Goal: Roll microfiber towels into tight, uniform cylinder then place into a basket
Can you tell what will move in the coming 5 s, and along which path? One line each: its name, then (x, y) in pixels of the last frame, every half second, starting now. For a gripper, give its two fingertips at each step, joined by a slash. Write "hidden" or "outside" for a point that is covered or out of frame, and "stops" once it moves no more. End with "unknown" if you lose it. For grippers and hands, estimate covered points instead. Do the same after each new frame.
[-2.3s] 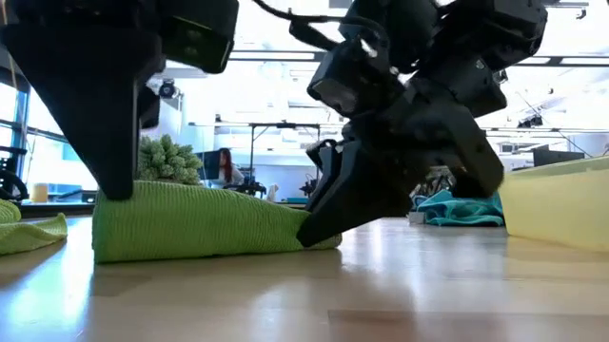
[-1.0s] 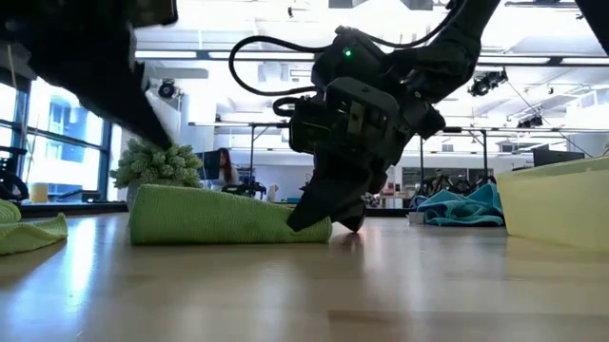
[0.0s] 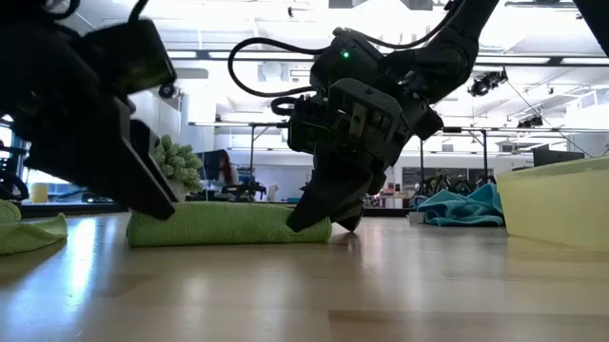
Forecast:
rolled green microfiber towel: (228, 223) (230, 226) (232, 226) (234, 219) (244, 219) (255, 219) (263, 220) (267, 220) (269, 223) (275, 217) (283, 216)
robot's left gripper: (181, 204)/(173, 202) (171, 237)/(175, 234) (158, 248)/(159, 247) (172, 224)/(172, 223) (171, 225)/(173, 222) (131, 208)/(124, 183) (194, 122)/(182, 103) (236, 181)/(228, 184) (204, 235)/(202, 238) (186, 254)/(186, 254) (195, 259)/(195, 259)
robot's right gripper: (306, 250)/(306, 251) (306, 239)/(305, 243) (347, 152)/(330, 158) (337, 185)/(317, 176) (322, 248)/(306, 232) (323, 253)/(322, 253) (356, 224)/(356, 224) (354, 222)/(354, 223) (354, 215)/(351, 222) (366, 140)/(342, 143) (361, 193)/(345, 185)

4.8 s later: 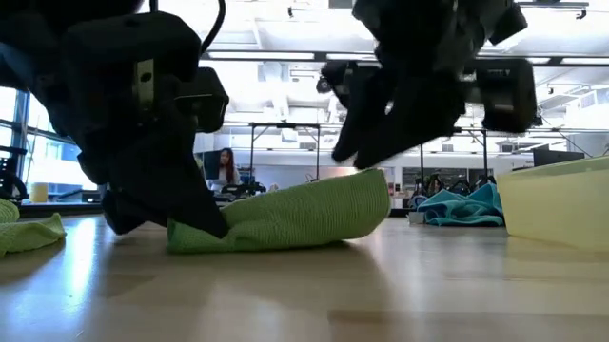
rolled green microfiber towel: (283, 215) (283, 219) (284, 219) (281, 221) (272, 227) (263, 223) (266, 219) (272, 219) (275, 222) stops
robot's left gripper: (199, 255)/(200, 254) (198, 259)/(198, 259) (202, 256)/(203, 255) (204, 255)/(205, 253) (206, 239)/(207, 237) (191, 232)/(197, 212) (184, 148)/(179, 128) (224, 153)/(216, 146) (218, 213)/(212, 223) (222, 183)/(221, 190) (201, 231)/(205, 233)
robot's right gripper: (355, 171)/(338, 165) (412, 151)/(394, 145) (409, 147)/(390, 143) (387, 206)/(357, 193) (367, 243)/(345, 227) (363, 259)/(358, 254) (369, 252)/(369, 253) (349, 215)/(349, 215) (347, 217)/(347, 217) (350, 219)/(350, 219) (346, 215)/(346, 217)

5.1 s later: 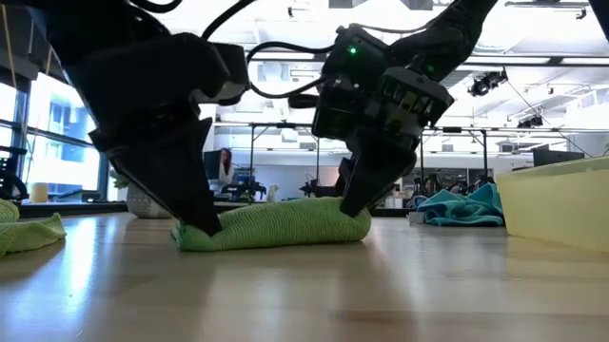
rolled green microfiber towel: (274, 224) (275, 219) (277, 219) (276, 222) (274, 225) (271, 228) (267, 220) (272, 213) (279, 213) (283, 216) (288, 218)
robot's left gripper: (194, 240)/(197, 241) (191, 248)/(191, 248) (197, 247)/(198, 247) (200, 248)/(200, 247) (200, 244)/(200, 244) (199, 234)/(201, 229) (194, 148)/(193, 120) (226, 143)/(226, 134) (245, 182)/(244, 192) (243, 184)/(240, 199) (224, 235)/(225, 236)
robot's right gripper: (346, 213)/(343, 217) (364, 142)/(342, 150) (362, 196)/(345, 189) (367, 179)/(350, 174) (355, 211)/(340, 203) (360, 249)/(341, 239) (353, 249)/(353, 249) (343, 223)/(343, 224) (344, 223)/(344, 224) (349, 225)/(349, 226) (351, 206)/(347, 214)

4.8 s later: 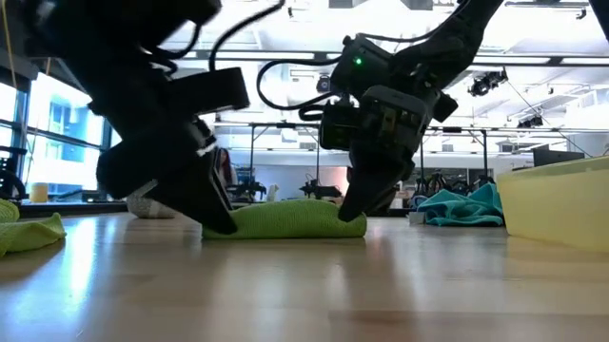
rolled green microfiber towel: (285, 219) (292, 217) (299, 215) (298, 218) (300, 219) (306, 214) (313, 214) (320, 216) (326, 218) stops
robot's left gripper: (231, 218)/(232, 225) (232, 236)/(233, 235) (243, 231)/(244, 229) (244, 231)/(245, 229) (250, 227)/(250, 225) (245, 188)/(247, 181) (248, 164)/(243, 158) (273, 177)/(269, 179) (274, 225)/(274, 227) (264, 236)/(270, 227) (262, 237)/(272, 223)
robot's right gripper: (345, 222)/(345, 224) (363, 176)/(351, 182) (361, 183)/(349, 176) (357, 201)/(349, 196) (362, 230)/(348, 222) (369, 237)/(366, 235) (392, 237)/(391, 238) (386, 232)/(386, 233) (381, 230)/(381, 231) (394, 196)/(390, 208) (399, 146)/(384, 148)

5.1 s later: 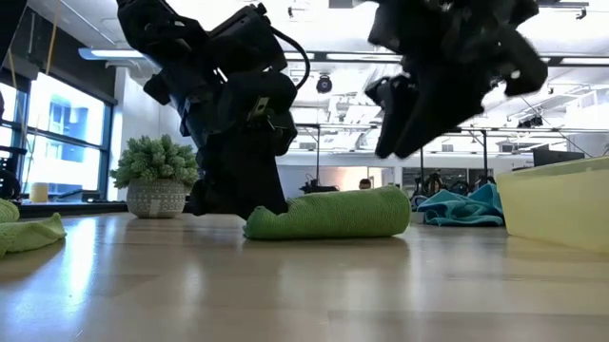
robot's left gripper: (262, 237)/(273, 224) (267, 235)/(277, 222) (258, 188)/(260, 178) (280, 157)/(272, 158) (276, 204)/(272, 211) (267, 228)/(268, 225) (270, 226)/(272, 222) (271, 226)/(273, 222) (272, 222)/(276, 216) (257, 179)/(255, 172) (284, 158)/(278, 161)
robot's right gripper: (396, 158)/(379, 158) (397, 237)/(379, 224) (405, 252)/(400, 248) (404, 250)/(404, 251) (403, 240)/(402, 242) (417, 199)/(406, 210) (406, 180)/(389, 174) (404, 200)/(390, 193) (405, 247)/(394, 238) (410, 255)/(401, 249) (407, 240)/(400, 248)

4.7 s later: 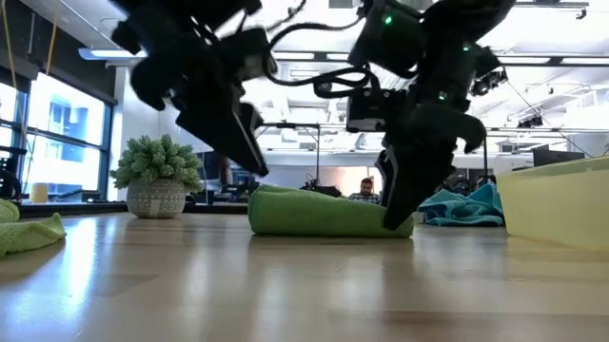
rolled green microfiber towel: (328, 213) (324, 218) (326, 221) (325, 218) (319, 218) (313, 217) (312, 216) (316, 219) stops
robot's left gripper: (270, 160)/(263, 155) (278, 188)/(271, 193) (268, 225)/(268, 223) (267, 227)/(268, 225) (266, 225)/(267, 222) (248, 180)/(246, 173) (282, 159)/(278, 160) (271, 217)/(271, 222) (269, 222)/(270, 226) (269, 223)/(270, 227) (253, 195)/(254, 194)
robot's right gripper: (409, 252)/(402, 251) (403, 235)/(398, 245) (404, 216)/(394, 227) (394, 188)/(380, 183) (384, 237)/(376, 226) (387, 247)/(386, 246) (389, 244)/(388, 244) (385, 227)/(381, 231) (356, 187)/(341, 182) (325, 237)/(316, 222) (333, 246)/(333, 245)

